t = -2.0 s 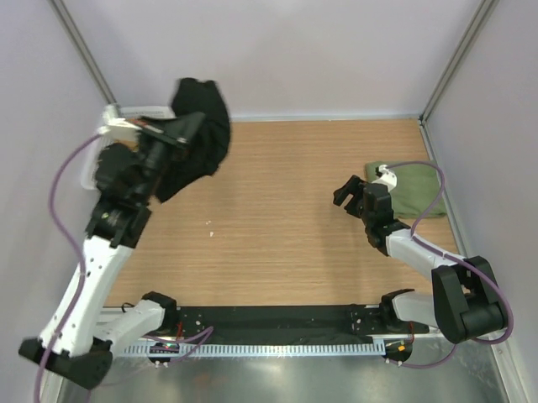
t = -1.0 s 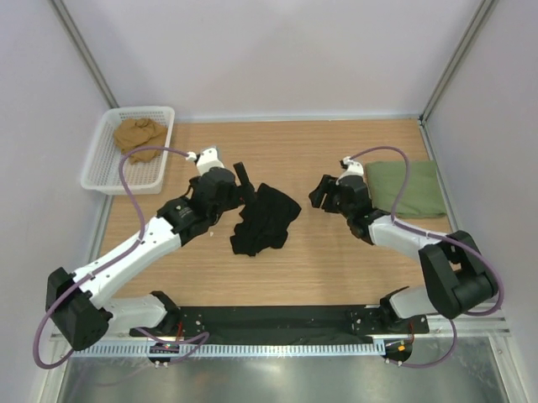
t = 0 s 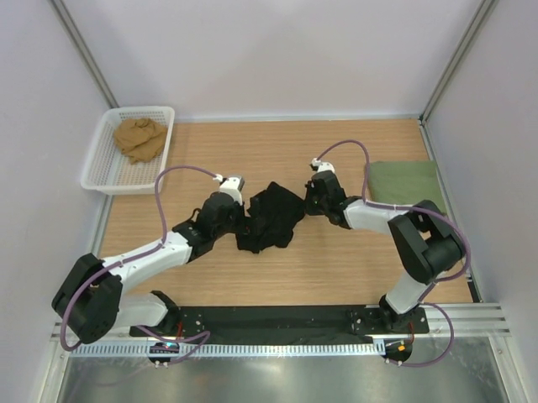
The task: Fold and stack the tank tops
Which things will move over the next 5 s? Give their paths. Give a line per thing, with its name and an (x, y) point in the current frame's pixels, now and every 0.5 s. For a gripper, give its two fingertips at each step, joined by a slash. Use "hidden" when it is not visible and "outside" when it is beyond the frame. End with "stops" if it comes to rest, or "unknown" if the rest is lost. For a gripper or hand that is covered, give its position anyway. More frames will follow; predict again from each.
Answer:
black tank top: (271, 217) (277, 215) (281, 213) (286, 208) (299, 209) (304, 215) (307, 218) (307, 217) (305, 218) (288, 216) (278, 219)
robot's left gripper: (241, 216)/(265, 220) (259, 225)/(276, 231) (277, 224)/(277, 224) (210, 201)/(210, 201) (216, 202)/(230, 198) (252, 212)/(272, 212) (254, 221)/(258, 221) (219, 214)/(220, 213) (243, 214)/(259, 209) (240, 213)/(241, 212) (195, 207)/(207, 197)
robot's right gripper: (305, 205)/(305, 205) (311, 198)/(311, 198) (313, 198)/(313, 198) (338, 190)/(338, 190) (339, 190)/(353, 195) (337, 203)/(355, 209) (335, 214)/(337, 214) (337, 183)/(337, 183) (349, 200)/(349, 200) (358, 198)/(358, 198) (364, 203)/(369, 206)

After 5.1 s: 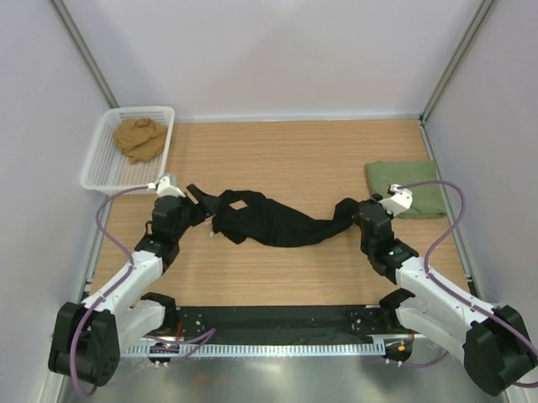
black tank top: (277, 221) (277, 221) (277, 221) (277, 221) (277, 219) (275, 210) (270, 210) (268, 210) (267, 210) (265, 201) (263, 213)
robot's left gripper: (203, 205)/(217, 198) (260, 197)/(269, 196) (263, 214)/(274, 212) (259, 215)/(271, 213) (273, 215)/(274, 215) (228, 197)/(228, 197) (212, 196)/(212, 196) (208, 201)/(208, 201) (209, 204)/(209, 204) (205, 185)/(205, 185) (201, 230)/(202, 230)
robot's right gripper: (363, 202)/(367, 204) (364, 199)/(368, 202) (364, 199)/(369, 202) (364, 200)/(369, 202) (364, 200)/(368, 203) (364, 204)/(370, 208) (339, 227)/(354, 233) (330, 209)/(348, 216) (331, 208)/(333, 209) (335, 171)/(335, 171) (346, 232)/(353, 237)

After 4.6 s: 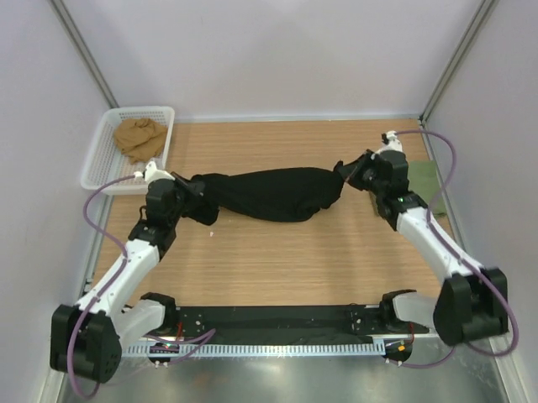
black tank top: (265, 193) (262, 221) (262, 221) (265, 213) (267, 204) (269, 200) (270, 216) (272, 233) (278, 233) (280, 228) (280, 228)
robot's left gripper: (202, 183)/(202, 183) (201, 238)/(201, 238) (200, 242)/(200, 242) (200, 243)/(200, 243) (200, 239)/(200, 239) (194, 160)/(194, 160) (130, 158)/(131, 158) (193, 154)/(193, 153) (218, 144)/(234, 130) (201, 164)/(217, 153) (196, 219)/(204, 214)
robot's right gripper: (340, 169)/(340, 169) (345, 235)/(357, 243) (339, 245)/(349, 251) (338, 235)/(348, 239) (337, 237)/(337, 237) (342, 157)/(342, 157) (386, 157)/(386, 157) (362, 142)/(362, 142) (349, 131)/(365, 142) (352, 161)/(362, 167) (356, 220)/(361, 224)

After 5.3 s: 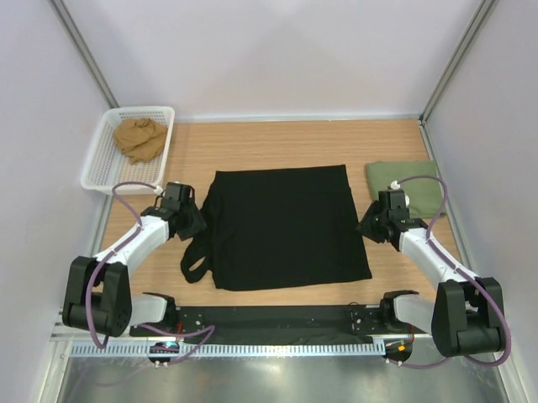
robot's left gripper: (195, 233)/(205, 228) (201, 236)/(204, 235) (183, 221)/(183, 221) (159, 218)/(171, 207) (181, 223)/(196, 211) (199, 251)/(217, 240) (204, 262)/(222, 252) (212, 269)/(227, 261) (215, 284)/(229, 279) (217, 286)/(226, 282) (219, 284)/(219, 284)
robot's right gripper: (356, 228)/(363, 232) (356, 231)/(363, 235) (359, 233)/(365, 237) (361, 238)/(369, 245) (366, 255)/(375, 262) (365, 264)/(375, 271) (364, 272)/(372, 278) (366, 274)/(366, 274) (363, 267)/(363, 267) stops

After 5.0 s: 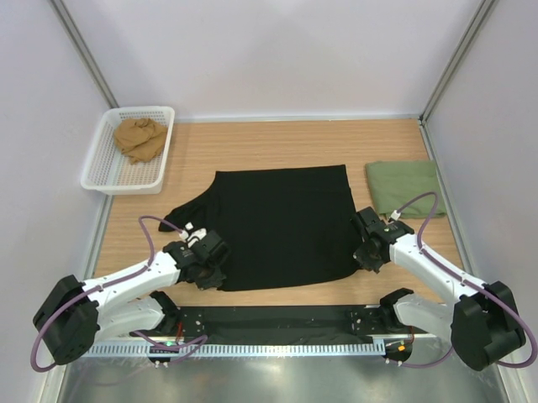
black tank top: (277, 228) (275, 224) (273, 216) (272, 211) stops
robot's left gripper: (219, 284)/(219, 284) (222, 275)/(222, 275) (220, 256)/(221, 256) (220, 241)/(220, 241) (217, 226)/(218, 225) (215, 219)/(216, 219) (204, 211)/(219, 202) (197, 228)/(212, 219) (175, 242)/(198, 224) (183, 266)/(199, 245) (182, 273)/(189, 260)
robot's right gripper: (362, 266)/(362, 266) (364, 252)/(364, 252) (365, 234)/(365, 234) (365, 217)/(365, 217) (359, 209)/(359, 209) (353, 203)/(353, 203) (348, 190)/(358, 197) (351, 213)/(360, 219) (353, 231)/(363, 238) (359, 230)/(359, 230) (357, 228)/(357, 228)

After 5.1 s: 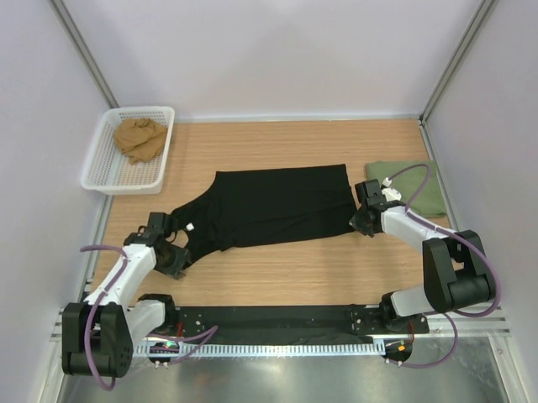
robot's left gripper: (184, 273)/(188, 263) (158, 259)/(158, 258) (142, 259)/(151, 234) (173, 228)/(182, 216) (217, 233)/(221, 230) (217, 239)/(223, 235) (215, 238)/(218, 236) (217, 233)/(217, 233) (209, 224)/(209, 224) (210, 217)/(210, 217) (210, 213)/(210, 213)
robot's right gripper: (357, 228)/(357, 228) (360, 229)/(360, 229) (360, 231)/(361, 231) (358, 216)/(365, 220) (353, 216)/(359, 219) (352, 215)/(359, 218) (352, 215)/(358, 219) (352, 215)/(358, 219) (353, 215)/(359, 219) (348, 209)/(358, 215) (346, 204)/(352, 207)

